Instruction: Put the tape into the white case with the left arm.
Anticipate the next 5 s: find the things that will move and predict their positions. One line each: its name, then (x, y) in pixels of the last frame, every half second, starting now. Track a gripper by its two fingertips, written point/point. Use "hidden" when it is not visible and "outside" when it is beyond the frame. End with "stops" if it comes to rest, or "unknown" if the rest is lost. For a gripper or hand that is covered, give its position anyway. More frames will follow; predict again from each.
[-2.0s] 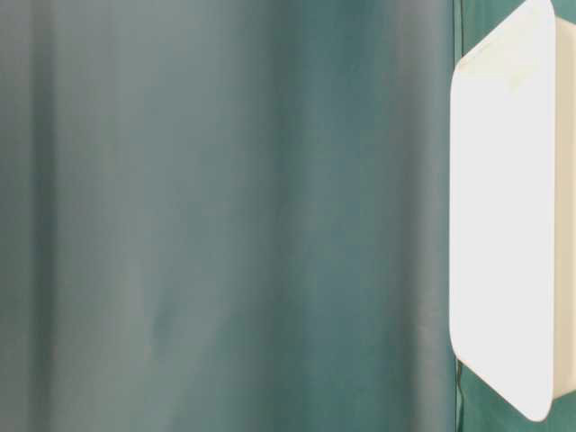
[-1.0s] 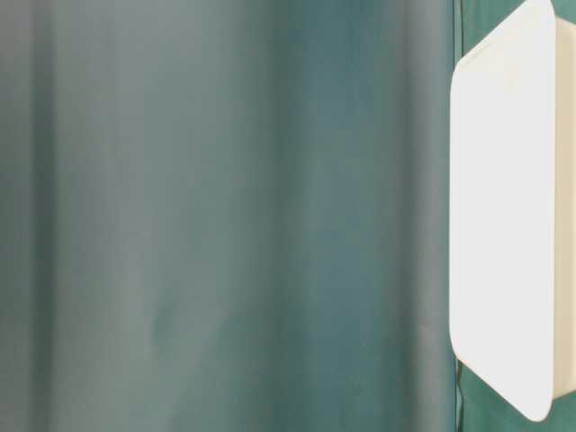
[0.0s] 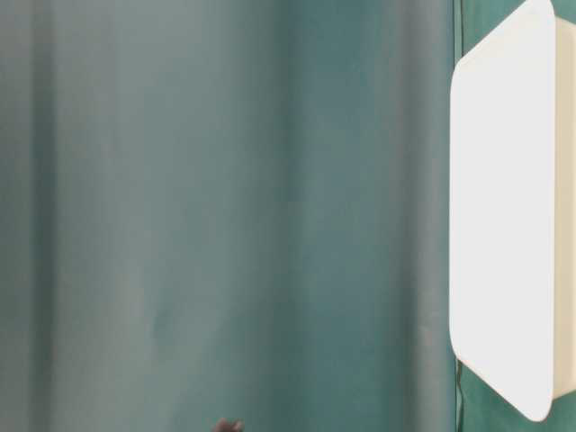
robot's left gripper: (224, 423)/outside (337, 360)/(345, 419) (376, 381)/outside (395, 395)/outside (442, 395)/outside (470, 405)/outside (569, 308)/outside outside outside outside outside

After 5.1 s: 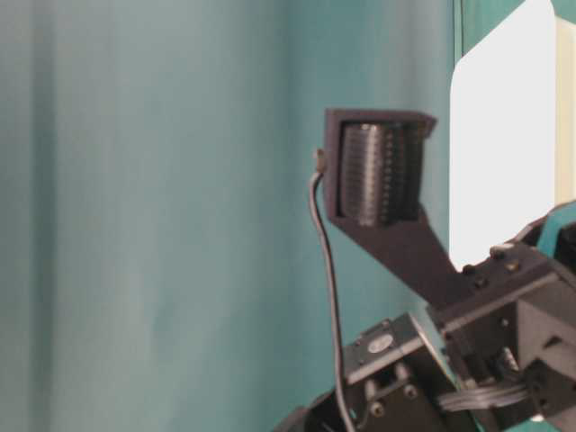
teal tape roll: hidden hidden hidden (563, 293) (505, 275) (456, 292) (460, 299) (479, 302) (503, 295) stops
robot's left gripper: outside outside outside (536, 261)/(555, 273) (461, 257)/(470, 258) (427, 287)/(434, 283) (434, 299)/(441, 295) (440, 305)/(458, 295) (429, 315)/(456, 301) (368, 355)/(392, 351) (375, 403)/(403, 408)

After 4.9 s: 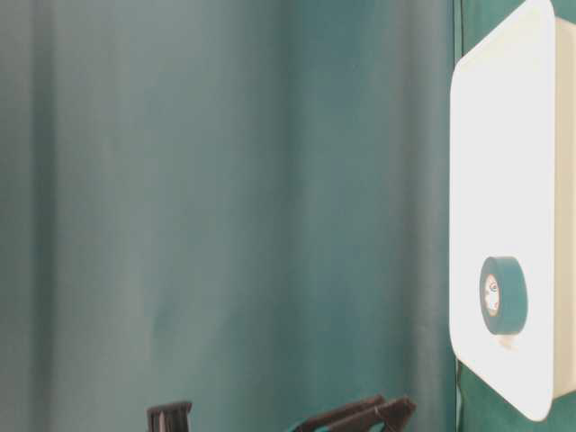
robot's left gripper: (374, 396)/(401, 399) outside outside outside outside outside (463, 410)/outside (554, 410)/outside (566, 407)/outside outside outside

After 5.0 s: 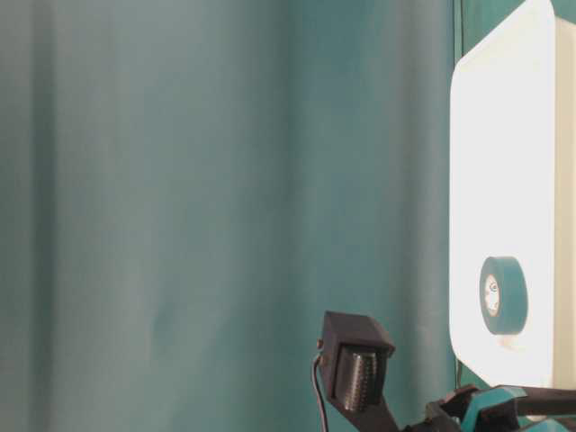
blue tape roll: hidden hidden (548, 423) (494, 347) (495, 320) (502, 306) (537, 303) stops
robot's left gripper: outside outside (523, 400)/(539, 416) (462, 320)/(473, 324) (472, 308)/(482, 308) (470, 296)/(481, 296) (472, 308)/(501, 309) (423, 345)/(448, 352) (405, 430)/outside outside outside

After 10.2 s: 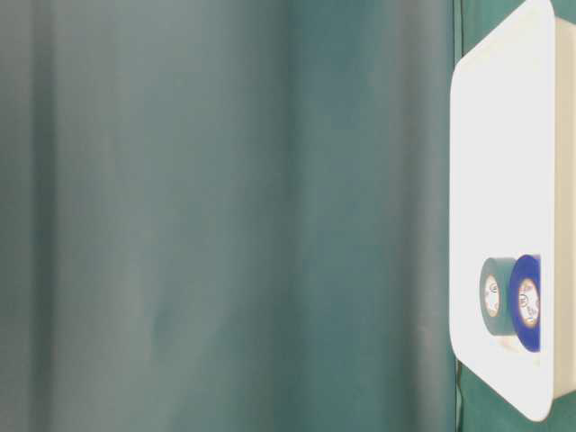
black tape roll: hidden hidden hidden hidden hidden (481, 344) (456, 247) (480, 216) (494, 209) (511, 204) (530, 197)
robot's left gripper: outside outside outside outside outside (444, 321)/(454, 331) (430, 245)/(438, 245) (451, 212)/(459, 209) (467, 209)/(476, 206) (458, 216)/(494, 204) (409, 266)/(439, 266)

